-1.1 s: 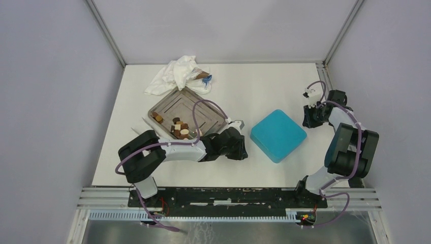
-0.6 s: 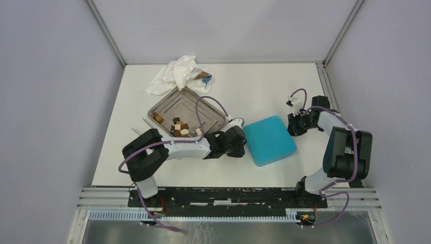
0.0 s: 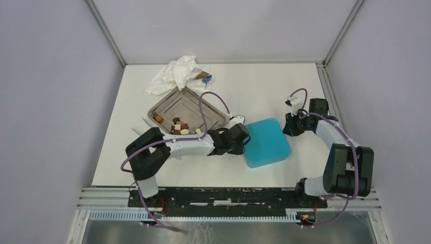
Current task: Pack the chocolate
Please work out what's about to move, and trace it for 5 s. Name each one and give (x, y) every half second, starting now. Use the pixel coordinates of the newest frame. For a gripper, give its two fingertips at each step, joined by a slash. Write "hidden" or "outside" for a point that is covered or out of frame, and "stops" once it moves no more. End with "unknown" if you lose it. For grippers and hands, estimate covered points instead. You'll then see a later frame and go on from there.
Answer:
teal square box: (266, 142) (267, 142) (267, 142) (268, 140) (268, 140) (268, 140) (273, 141) stops
robot's left gripper: (239, 149)/(242, 150) (240, 149)/(243, 150) (239, 148)/(244, 149) (228, 140)/(238, 142) (231, 136)/(245, 138) (239, 122)/(250, 124) (246, 135)/(251, 136) (249, 141)/(255, 144) (249, 128)/(257, 130) (250, 132)/(257, 135) (254, 135)/(258, 136)
robot's right gripper: (283, 131)/(285, 130) (283, 124)/(287, 119) (280, 140)/(281, 137) (282, 136)/(284, 133) (282, 136)/(284, 132) (281, 135)/(283, 132) (282, 133)/(284, 129) (282, 133)/(285, 129) (283, 124)/(284, 122) (279, 121)/(280, 120) (282, 122)/(284, 119)

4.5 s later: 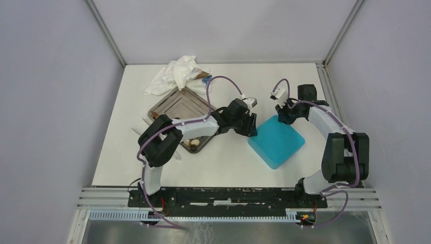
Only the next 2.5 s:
teal square box: (276, 142) (275, 141) (274, 140) (270, 135) (263, 129) (263, 129)
robot's left gripper: (251, 132)/(257, 135) (255, 135)/(259, 136) (254, 142)/(259, 143) (252, 149)/(260, 152) (245, 141)/(257, 145) (202, 103)/(220, 108)
robot's right gripper: (279, 120)/(280, 120) (284, 121)/(287, 118) (308, 156)/(309, 154) (291, 134)/(293, 132) (294, 114)/(306, 102) (294, 91)/(314, 77)

